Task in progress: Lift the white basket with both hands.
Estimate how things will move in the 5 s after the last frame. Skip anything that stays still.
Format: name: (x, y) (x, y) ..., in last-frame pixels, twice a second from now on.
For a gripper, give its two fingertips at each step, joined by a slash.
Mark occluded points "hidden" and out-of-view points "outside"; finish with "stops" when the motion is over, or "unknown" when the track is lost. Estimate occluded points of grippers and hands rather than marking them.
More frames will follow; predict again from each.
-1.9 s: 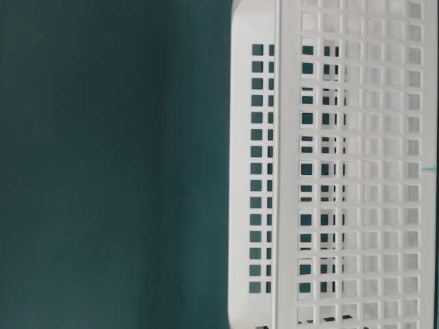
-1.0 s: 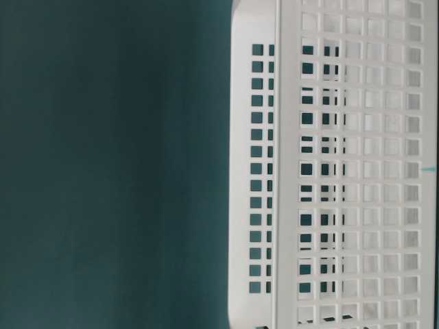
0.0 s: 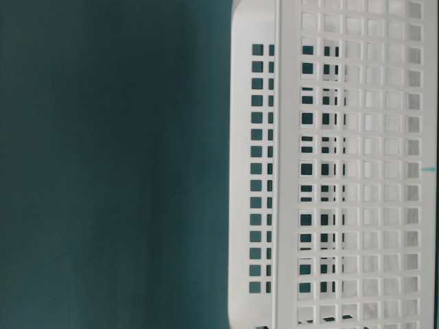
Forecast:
white perforated plastic basket: (334, 167) (334, 167) (334, 167) (334, 167) (334, 167) (334, 167) (333, 166) (330, 163) (321, 163) (267, 163) (194, 162)
left gripper: outside outside (173, 313)/(173, 317) (214, 318)/(214, 323) (255, 313)/(255, 318) (294, 306)/(294, 311) (318, 324)/(313, 317) (328, 328)/(313, 316) (315, 328)/(300, 320) (255, 328)/(242, 324) outside
right gripper: outside outside (221, 7)/(221, 11) (245, 15)/(244, 19) (274, 21)/(273, 26) (303, 28)/(302, 32) (324, 10)/(319, 16) (340, 0)/(330, 2) (329, 0)/(318, 2) (262, 0)/(252, 4) outside

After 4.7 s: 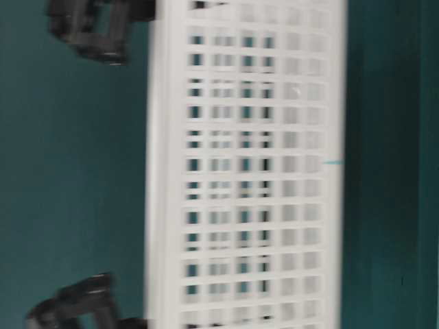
white perforated plastic basket: (245, 162) (159, 161) (74, 160) (17, 156) (4, 149) (1, 147) (4, 147) (41, 161) (100, 163) (187, 165) (244, 167)
left gripper: (230, 328)/(218, 326) outside outside outside outside outside outside outside outside (192, 328)/(184, 328) (213, 328)/(203, 328)
right gripper: (235, 0)/(225, 4) outside outside outside outside outside outside outside outside (223, 0)/(211, 10) (247, 0)/(235, 9)

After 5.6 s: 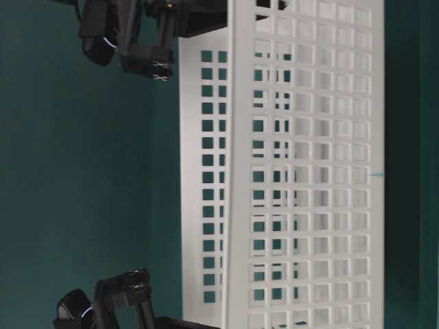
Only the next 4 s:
white perforated plastic basket: (284, 169) (307, 169) (317, 169) (327, 168) (331, 167) (333, 163) (335, 159) stops
left gripper: (257, 328)/(244, 328) (281, 328)/(266, 328) (296, 328)/(280, 328) (310, 328)/(295, 328) (317, 328)/(302, 328) (311, 308)/(302, 305) (294, 279)/(292, 275) (242, 291)/(240, 287) outside
right gripper: (296, 0)/(285, 7) (320, 0)/(309, 2) (327, 0)/(316, 4) (333, 0)/(322, 6) (337, 0)/(326, 8) (337, 13)/(329, 20) (328, 30)/(326, 33) (288, 12)/(287, 15) (159, 9)/(157, 13)

